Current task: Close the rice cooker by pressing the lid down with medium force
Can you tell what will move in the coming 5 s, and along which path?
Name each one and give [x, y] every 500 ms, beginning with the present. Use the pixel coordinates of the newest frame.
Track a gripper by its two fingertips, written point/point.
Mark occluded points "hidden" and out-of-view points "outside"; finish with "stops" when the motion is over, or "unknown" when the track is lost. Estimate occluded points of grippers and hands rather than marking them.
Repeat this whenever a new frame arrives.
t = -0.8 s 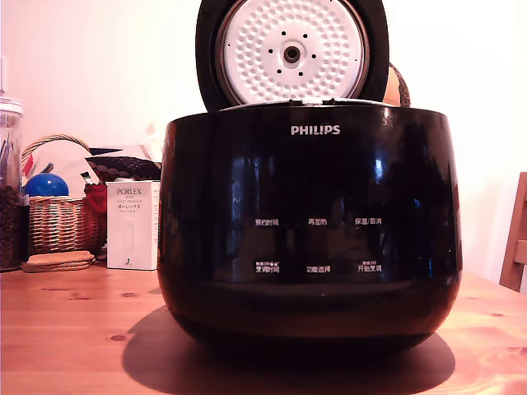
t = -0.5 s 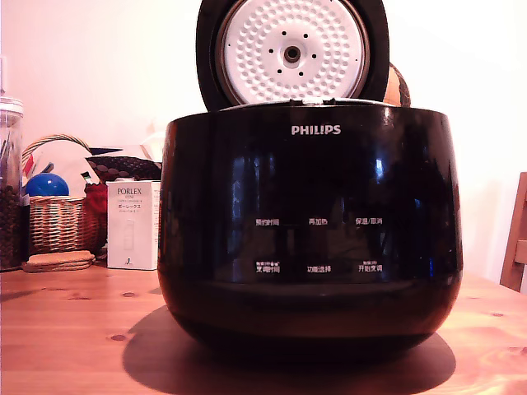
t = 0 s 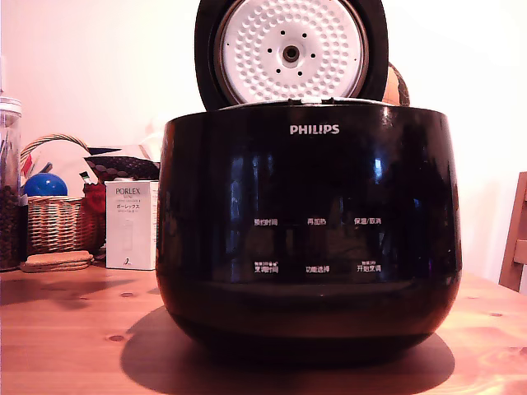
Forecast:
black rice cooker lid: [291, 49] [291, 49] [295, 48] [297, 48] [298, 49] [301, 50] [305, 50] [309, 51] [311, 53] [311, 55] [312, 62]
black robot gripper: outside outside outside outside outside outside outside outside [287, 19]/[351, 15] [291, 21]/[361, 17] [295, 27]/[372, 25]

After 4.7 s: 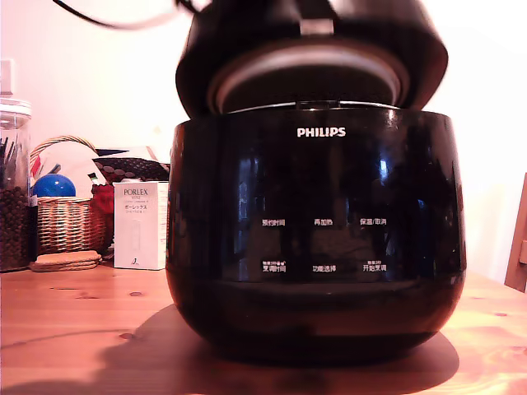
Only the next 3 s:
black rice cooker lid: [311, 57] [312, 65] [313, 73] [313, 80] stops
black robot gripper: [292, 21]/[366, 18] [297, 32]/[375, 30] [301, 43]/[384, 41] [297, 51]/[381, 50] [292, 55]/[377, 53] [299, 55]/[385, 53] [288, 49]/[371, 50]

